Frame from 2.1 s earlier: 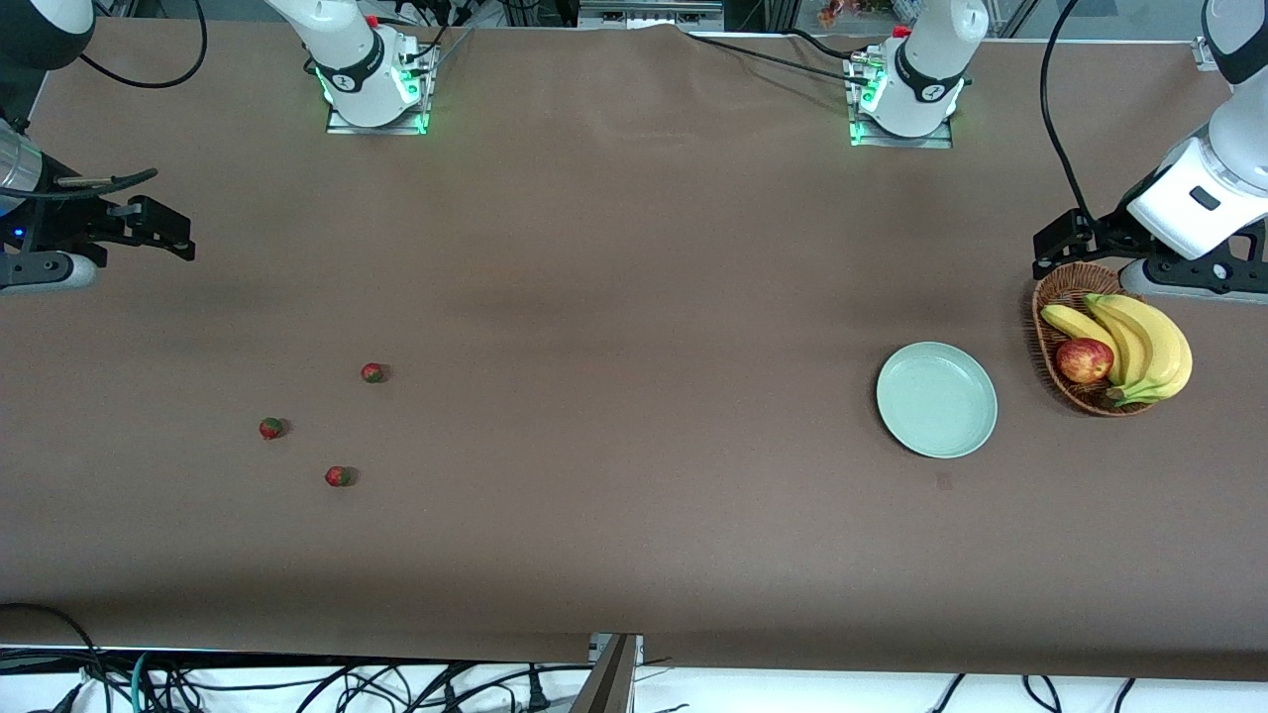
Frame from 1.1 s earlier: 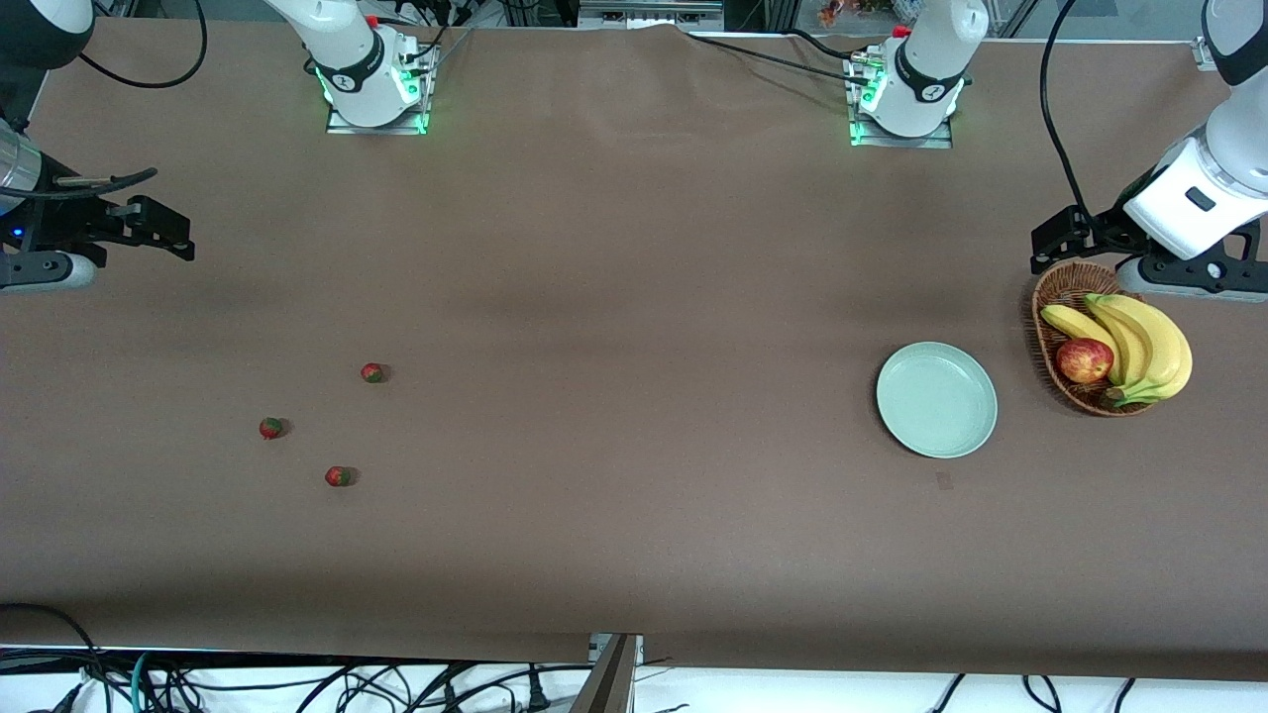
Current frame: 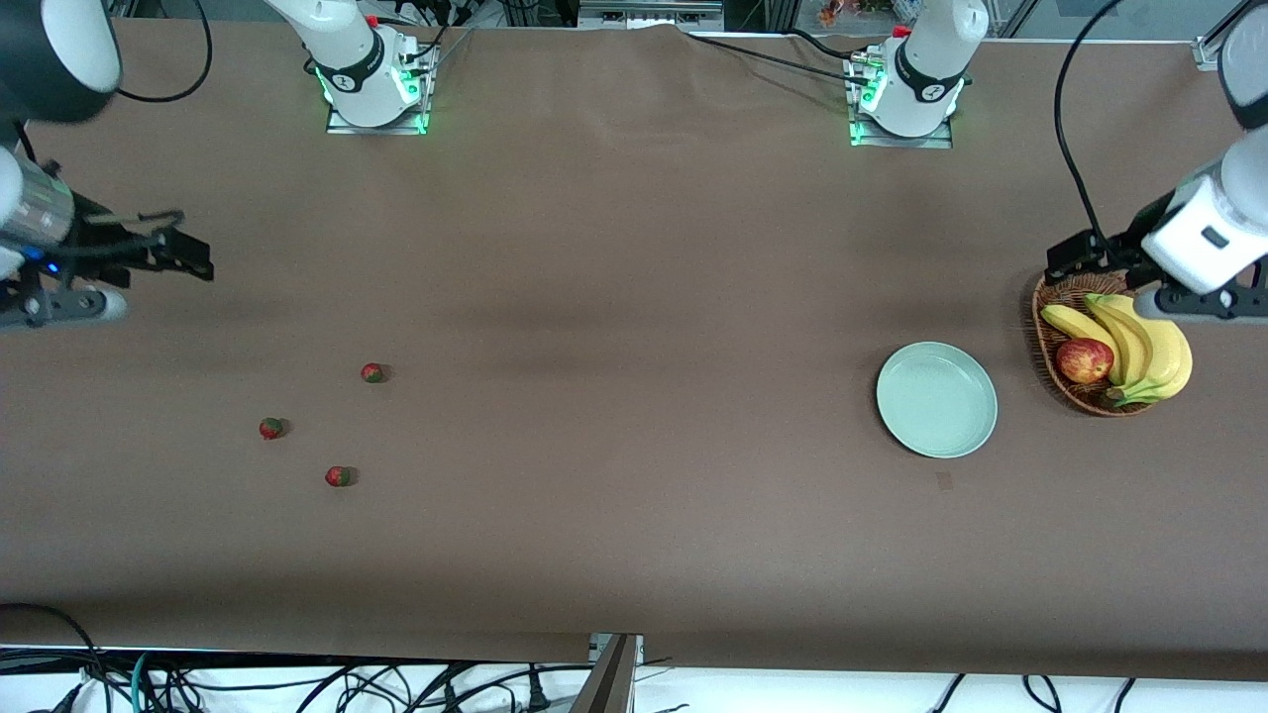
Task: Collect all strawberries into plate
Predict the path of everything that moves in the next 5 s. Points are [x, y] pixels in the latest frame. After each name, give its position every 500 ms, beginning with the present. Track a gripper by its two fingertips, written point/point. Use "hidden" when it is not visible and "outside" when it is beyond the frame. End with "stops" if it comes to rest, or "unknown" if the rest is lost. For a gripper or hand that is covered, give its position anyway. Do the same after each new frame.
small red strawberry: [339, 475] [339, 475] [339, 475] [339, 475] [338, 476] [335, 477] hidden hidden hidden [713, 331] [713, 331]
robot's left gripper: [1047, 279]/[1122, 281] [1021, 374]/[1085, 378] [1003, 406]/[1052, 435] [981, 408]/[1022, 438] [988, 434]/[1009, 449] [1002, 426]/[1038, 454] [957, 407]/[997, 428] [925, 392]/[966, 406] [912, 387]/[955, 400] [887, 377]/[930, 389] [836, 369]/[877, 375]
robot's right gripper: [128, 279]/[205, 272] [203, 389]/[269, 381] [272, 460]/[330, 451] [299, 473]/[353, 465] [306, 475]/[352, 468] [322, 477]/[344, 474] [386, 482]/[407, 479] [576, 412]/[596, 416] [685, 330]/[705, 334] [690, 333]/[729, 339] [496, 429]/[553, 432]

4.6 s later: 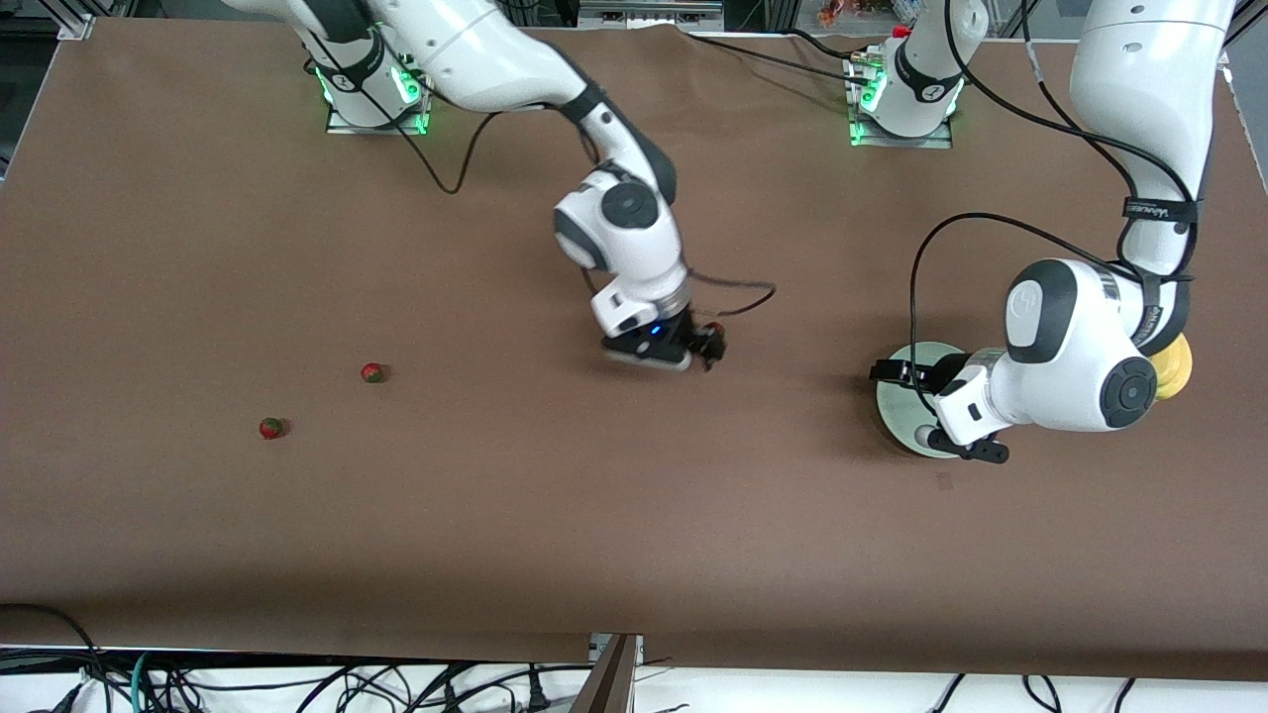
small red strawberry: [713, 331] [713, 331] [713, 331] hidden hidden hidden hidden hidden [938, 428] [943, 442] [943, 442]
small red strawberry: [373, 372] [373, 372] [373, 372] hidden hidden hidden hidden hidden hidden [717, 356] [717, 356]
robot's left gripper: [873, 373]/[915, 384] [807, 368]/[849, 371] [705, 331]/[750, 323] [701, 326]/[737, 318] [699, 330]/[715, 325] [750, 349]/[766, 345] [869, 376]/[889, 379] [931, 394]/[948, 400] [910, 388]/[956, 406] [858, 371]/[910, 384] [757, 353]/[810, 351]
robot's right gripper: [660, 354]/[709, 363] [443, 440]/[500, 439] [341, 428]/[397, 418] [330, 383]/[383, 373] [338, 369]/[386, 360] [348, 373]/[384, 366] [385, 391]/[403, 388] [568, 388]/[585, 391] [688, 350]/[705, 352] [618, 384]/[668, 390] [361, 467]/[417, 463]

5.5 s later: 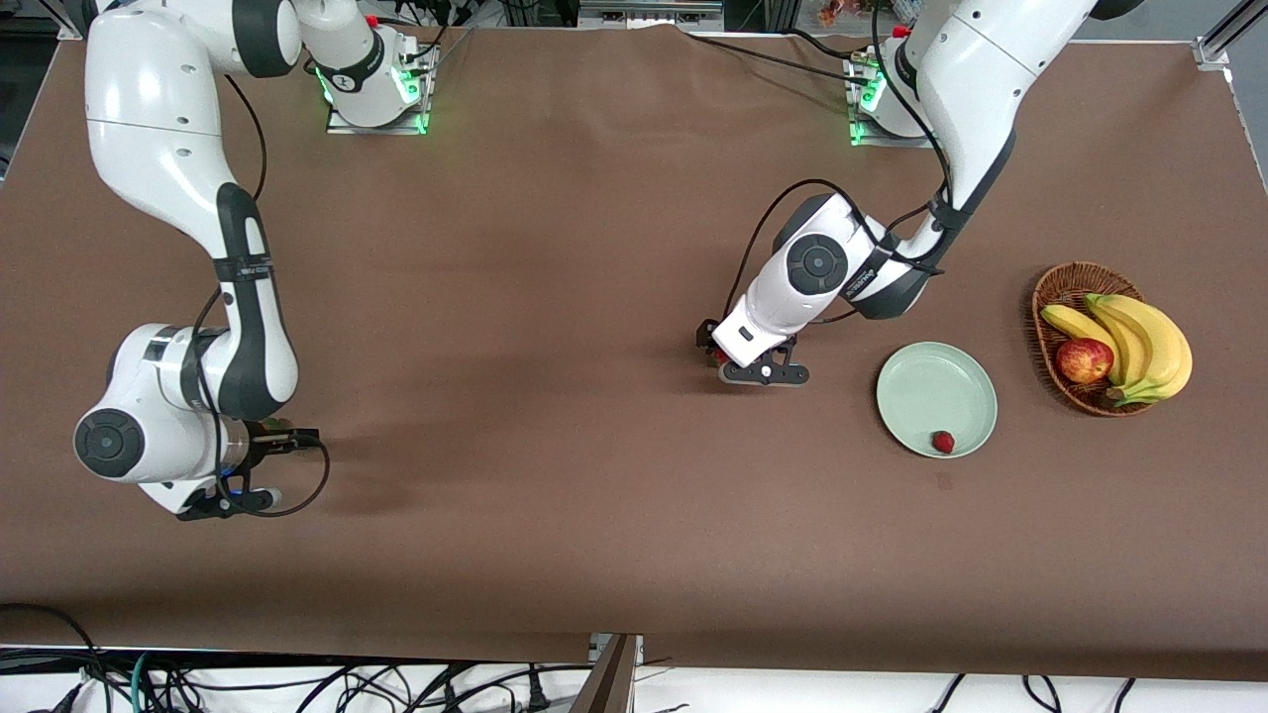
small red strawberry: [717, 356] hidden hidden hidden hidden hidden hidden [915, 406] stops
small red strawberry: hidden hidden hidden hidden [275, 424] hidden [279, 426] [300, 422] [445, 393] [591, 365] [713, 341]
robot's left gripper: [708, 348]/[754, 351] [703, 349]/[734, 351] [707, 353]/[731, 354] [706, 355]/[723, 356] [740, 358]/[758, 358] [870, 391]/[890, 396] [931, 410]/[950, 418] [909, 401]/[954, 419] stops
robot's right gripper: [252, 448]/[308, 441] [241, 438]/[294, 433] [263, 437]/[282, 435] [300, 446]/[304, 446] [264, 445]/[292, 439] [237, 429]/[288, 417] [256, 420]/[290, 412] [275, 418]/[291, 414] [427, 426]/[444, 426] [630, 376]/[645, 380] [706, 332]/[730, 338]

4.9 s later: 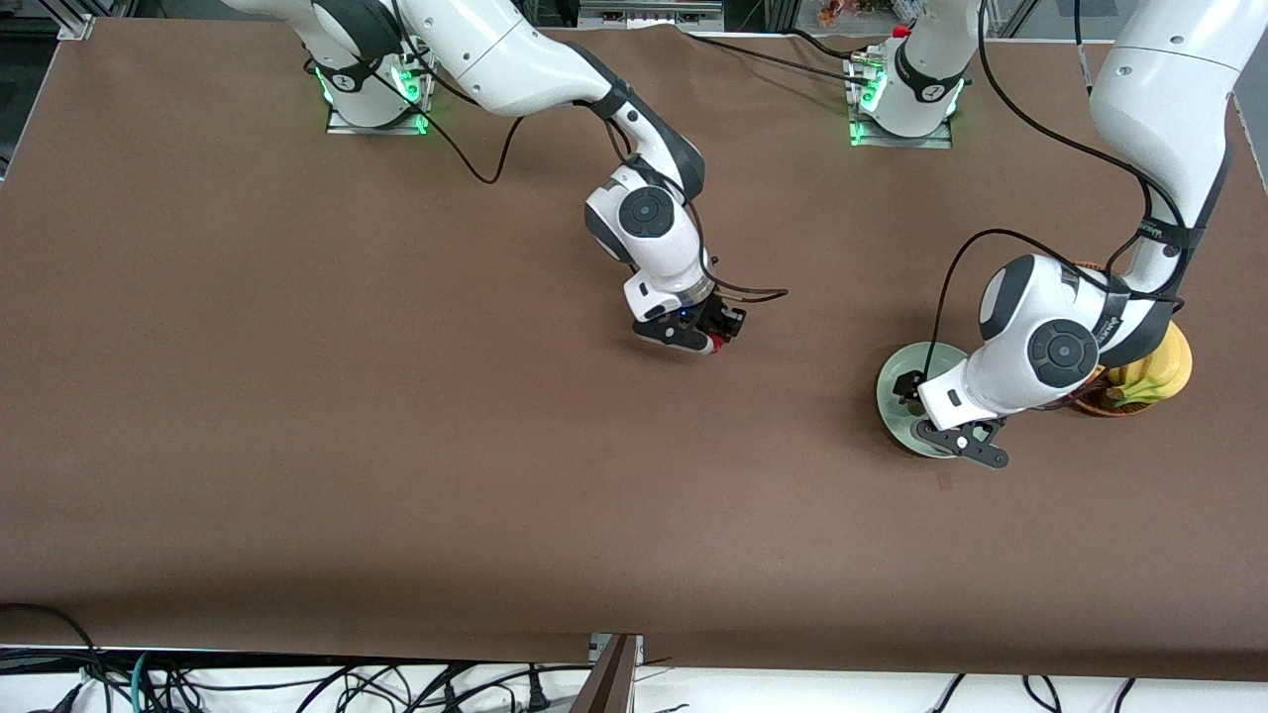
robot's left gripper: [903, 399]/[955, 420] [857, 385]/[908, 407] [723, 349]/[776, 350] [681, 352]/[728, 340] [685, 352]/[719, 343] [696, 353]/[711, 348] [772, 372]/[789, 371] [884, 399]/[901, 407] [888, 401]/[927, 426] [914, 389]/[969, 422] [984, 347]/[1059, 379]
robot's right gripper: [707, 332]/[727, 337] [657, 365]/[707, 379] [454, 416]/[514, 424] [244, 389]/[314, 389] [156, 303]/[235, 303] [89, 238]/[174, 241] [118, 242]/[201, 242] stops

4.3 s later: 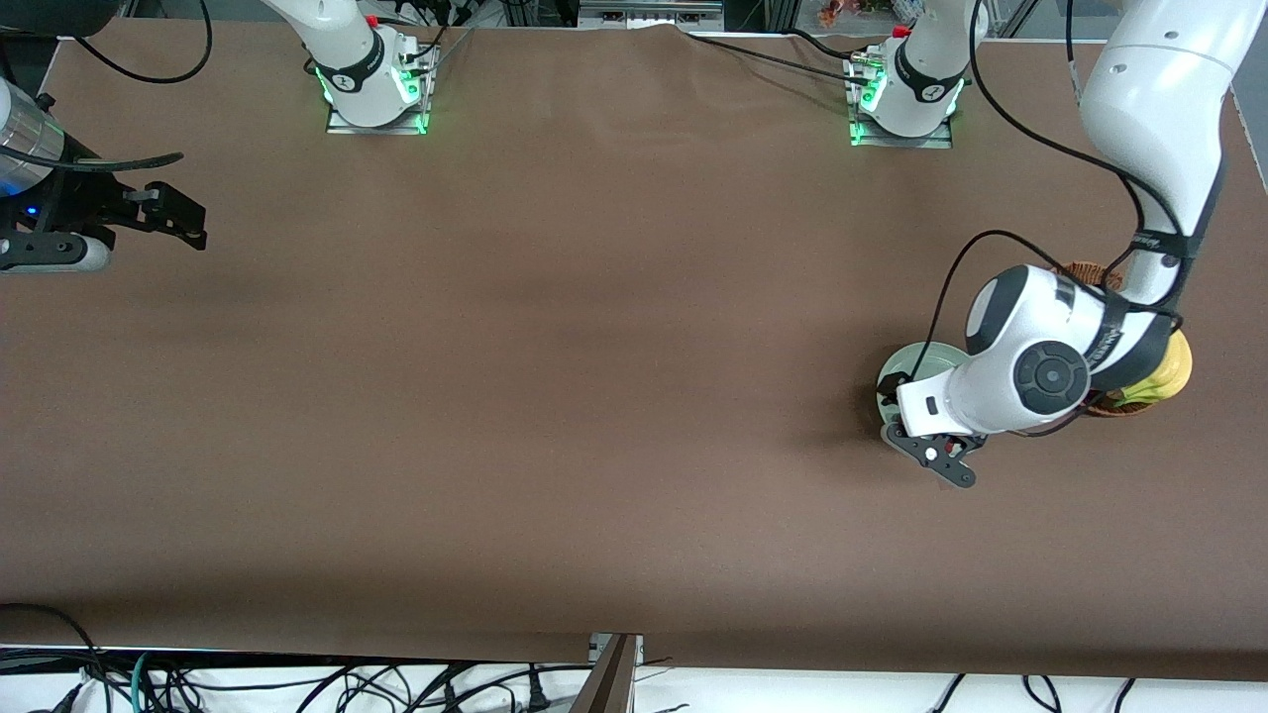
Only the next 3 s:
robot's left gripper: [887, 400]/[936, 432] [951, 364]/[1018, 397] [1039, 326]/[1124, 347] [1051, 282]/[1129, 290] stops

